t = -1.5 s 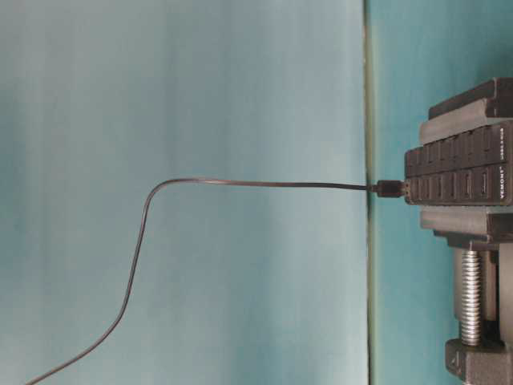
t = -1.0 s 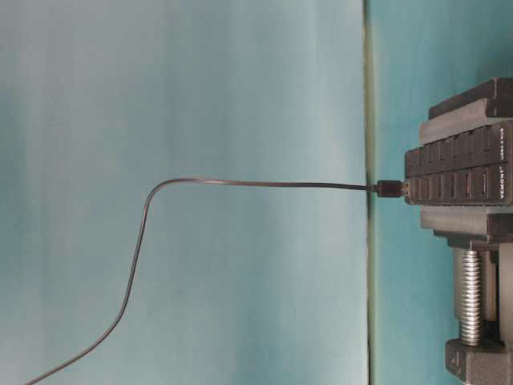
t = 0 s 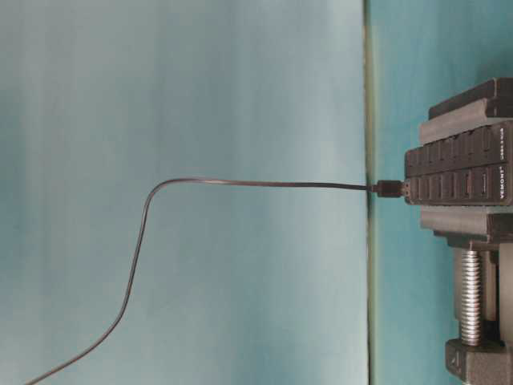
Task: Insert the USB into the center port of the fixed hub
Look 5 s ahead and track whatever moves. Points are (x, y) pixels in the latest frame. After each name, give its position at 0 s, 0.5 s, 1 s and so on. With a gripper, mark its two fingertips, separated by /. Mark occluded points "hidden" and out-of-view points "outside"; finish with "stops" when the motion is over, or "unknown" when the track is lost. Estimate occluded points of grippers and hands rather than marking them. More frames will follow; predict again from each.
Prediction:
black robot gripper: outside outside (331, 108)/(329, 107) (347, 127)/(345, 125) (360, 153)/(360, 152) (370, 170)/(373, 168) (378, 180)/(383, 178) (387, 190)/(394, 188) (392, 192)/(399, 190) (394, 193)/(400, 190) (390, 193)/(395, 191)

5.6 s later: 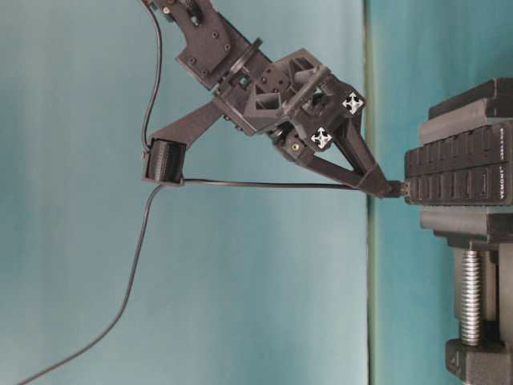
black USB cable plug: (390, 189) (383, 191) (377, 192) (368, 193) (354, 194) (339, 195) (330, 196) (328, 198) (337, 194) (358, 187) (392, 185)
black robot gripper: (386, 193)/(390, 191) (379, 195)/(382, 193) (371, 197)/(374, 194) (362, 199)/(365, 196) (347, 200)/(350, 196) (332, 200)/(335, 196) (321, 202)/(324, 198) (318, 203)/(322, 199) (328, 199)/(332, 195) (349, 192)/(353, 188) (384, 191)/(388, 187)

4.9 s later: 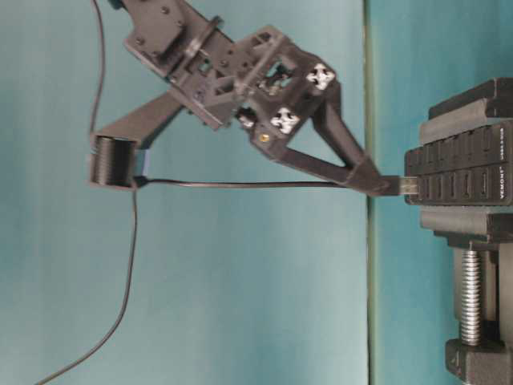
black USB cable plug: (390, 185) (403, 184) (407, 188) (414, 188) (419, 188) (421, 188) (423, 188) stops
black robot gripper: (381, 192)/(386, 188) (396, 190)/(400, 186) (400, 196)/(404, 191) (406, 196)/(410, 191) (412, 196)/(416, 191) (415, 197)/(419, 192) (417, 197)/(421, 192) (421, 197)/(425, 192) (425, 198)/(429, 192) (428, 198)/(432, 192) (430, 198)/(434, 192)

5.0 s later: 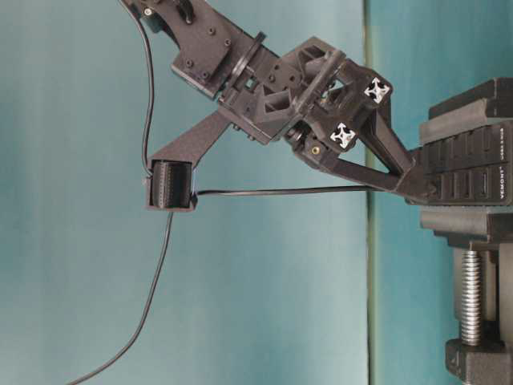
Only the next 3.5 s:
black robot gripper: (430, 198)/(434, 192) (443, 188)/(441, 186) (444, 187)/(432, 184) (434, 183)/(420, 180) (409, 174)/(403, 174) (395, 161)/(385, 162) (392, 158)/(380, 158) (390, 159)/(376, 159)

